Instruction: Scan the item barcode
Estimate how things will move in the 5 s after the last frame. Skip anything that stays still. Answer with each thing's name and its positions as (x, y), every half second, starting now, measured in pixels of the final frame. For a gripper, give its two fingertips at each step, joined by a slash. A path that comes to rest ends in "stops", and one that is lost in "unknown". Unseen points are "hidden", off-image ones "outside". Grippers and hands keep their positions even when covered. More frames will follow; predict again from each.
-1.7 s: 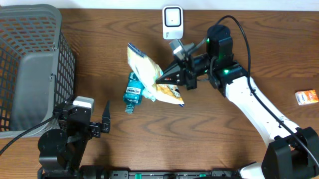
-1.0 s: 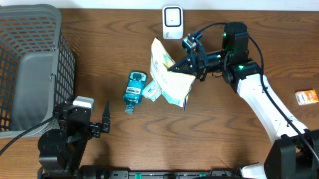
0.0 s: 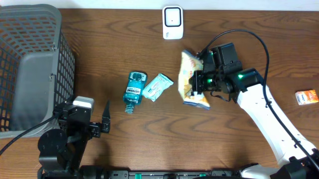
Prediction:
yellow and white snack bag: (192, 81) (188, 68) (186, 60) (189, 59) (192, 57) (215, 58) (266, 70) (296, 84) (297, 86) stops
robot's right gripper: (191, 80)/(191, 80) (192, 67)/(192, 67) (175, 42)/(175, 42) (169, 39)/(169, 39) (176, 43)/(176, 43) (212, 54)/(212, 54) (271, 60)/(271, 60) (293, 74)/(308, 85) (282, 41)/(304, 57) (199, 44)/(222, 50) (160, 75)/(182, 75)

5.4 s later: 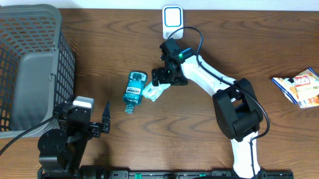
small mint green packet: (158, 87) (157, 88) (153, 91) (158, 96) (168, 104) (177, 110) (183, 111) (190, 109) (199, 122) (203, 135) (204, 139)
robot's right gripper: (154, 83)/(174, 83) (156, 83)/(168, 84) (154, 87)/(155, 87) (162, 92)/(162, 92) (178, 94)/(179, 94) (185, 114)/(185, 114) (192, 111)/(193, 113) (196, 105)/(196, 106) (203, 101)/(203, 103) (200, 105)/(200, 107) (194, 112)/(194, 112)

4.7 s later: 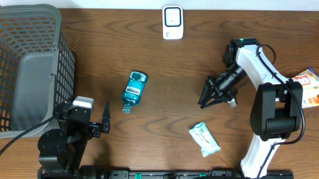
small mint green packet: (204, 139) (204, 139) (204, 139) (204, 139) (204, 139) (204, 139) (204, 139) (204, 139) (204, 140) (200, 139) (196, 137)
robot's right gripper: (200, 105)/(201, 107) (185, 120)/(185, 120) (188, 130)/(209, 129) (179, 117)/(210, 114) (177, 131)/(202, 124) (185, 145)/(206, 138) (187, 146)/(207, 141) (191, 147)/(208, 144) (193, 142)/(208, 139) (196, 140)/(203, 138) (192, 135)/(192, 135)

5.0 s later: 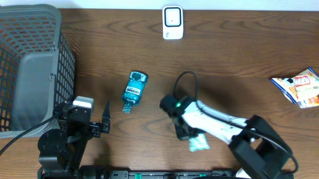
small mint green packet: (196, 137) (168, 119) (152, 103) (165, 94) (186, 92) (193, 94) (188, 80) (189, 43) (184, 16) (177, 7) hidden
robot's right gripper: (192, 135)/(192, 135) (153, 124)/(153, 124) (152, 103)/(152, 103) (164, 90)/(164, 90) (188, 88)/(188, 88) (194, 92)/(194, 92) (186, 80)/(186, 80) (187, 48)/(187, 48) (184, 18)/(184, 18) (172, 8)/(172, 8) (175, 23)/(175, 23)

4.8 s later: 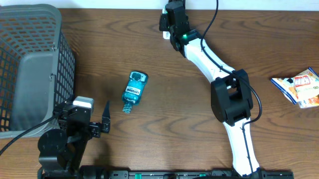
small mint green packet: hidden hidden (279, 59) (287, 65) stops
teal Listerine mouthwash bottle: (134, 91) (134, 91) (134, 91) (134, 91) (134, 91) (134, 91) (135, 91) (135, 91) (140, 92) (145, 93) (148, 93)
robot's right gripper: (170, 14)/(170, 14) (206, 29)/(206, 29) (274, 47)/(274, 47) (276, 55)/(299, 65) (209, 41)/(227, 52) (148, 60)/(168, 66) (122, 76)/(146, 78) (127, 86)/(147, 89) (135, 90)/(153, 93) (140, 87)/(156, 89) (142, 88)/(157, 90)

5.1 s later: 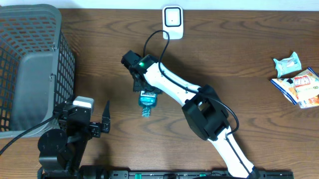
teal Listerine mouthwash bottle: (148, 93) (147, 94) (148, 94) (149, 97) (151, 99) (150, 95) (147, 92) (142, 84) (136, 70) (137, 66) (147, 67)
robot's right gripper: (142, 88)/(158, 91) (140, 93)/(157, 95) (142, 94)/(155, 96) (143, 94)/(155, 98) (148, 99)/(156, 104) (149, 96)/(152, 100) (148, 93)/(147, 93) (140, 87)/(137, 83) (135, 76)/(131, 69) (137, 75)/(133, 66) (147, 77)/(147, 65)

